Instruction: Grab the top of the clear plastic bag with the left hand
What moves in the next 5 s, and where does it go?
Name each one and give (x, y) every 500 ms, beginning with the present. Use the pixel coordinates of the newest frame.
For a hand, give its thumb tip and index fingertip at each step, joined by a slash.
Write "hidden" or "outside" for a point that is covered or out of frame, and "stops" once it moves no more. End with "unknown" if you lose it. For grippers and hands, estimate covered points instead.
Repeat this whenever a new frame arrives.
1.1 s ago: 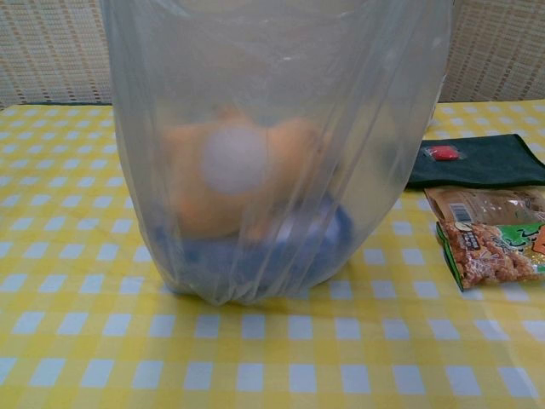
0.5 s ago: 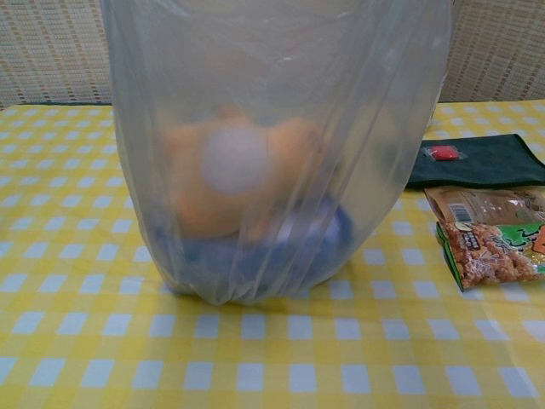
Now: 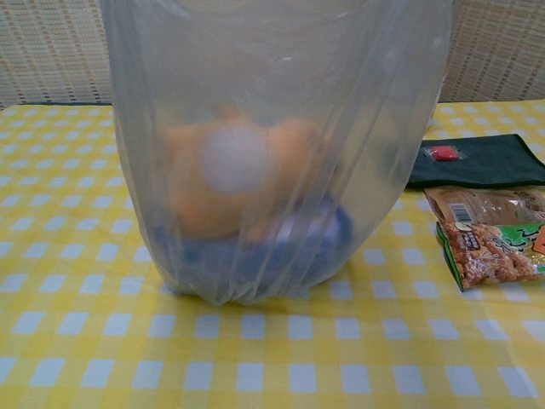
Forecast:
clear plastic bag: (274, 132) (274, 132) (274, 132) (274, 132) (274, 132) (275, 132) (279, 133) (281, 135) (282, 141) stops
black five-fingered robot hand: outside outside outside (55, 0)/(128, 0) (69, 0)/(141, 0) (91, 0)/(162, 0) (136, 0)/(206, 0) (183, 0)/(254, 0) (224, 0)/(299, 0) (234, 0)/(307, 0) (242, 0)/(313, 0)

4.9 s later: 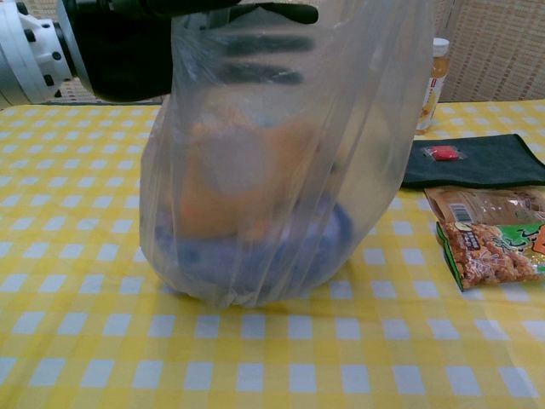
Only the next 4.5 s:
clear plastic bag: (284, 144) (282, 144) (282, 145) (282, 146) (283, 148) (288, 151) (294, 150) (289, 144) (266, 137) (244, 121)
orange plush toy: (243, 174) (243, 174) (243, 174) (243, 174) (243, 174) (243, 174) (245, 175) (253, 175) (249, 167) (240, 138)
blue and white packet: (255, 243) (255, 243) (255, 243) (255, 243) (255, 243) (256, 243) (259, 245) (263, 246) (261, 238) (257, 216)
black five-fingered robot hand: (239, 0)/(309, 0) (250, 0)/(328, 0) (260, 0)/(337, 0) (284, 0)/(361, 0) (313, 0)/(392, 0) (359, 0)/(445, 0) (396, 0)/(485, 0) outside outside outside

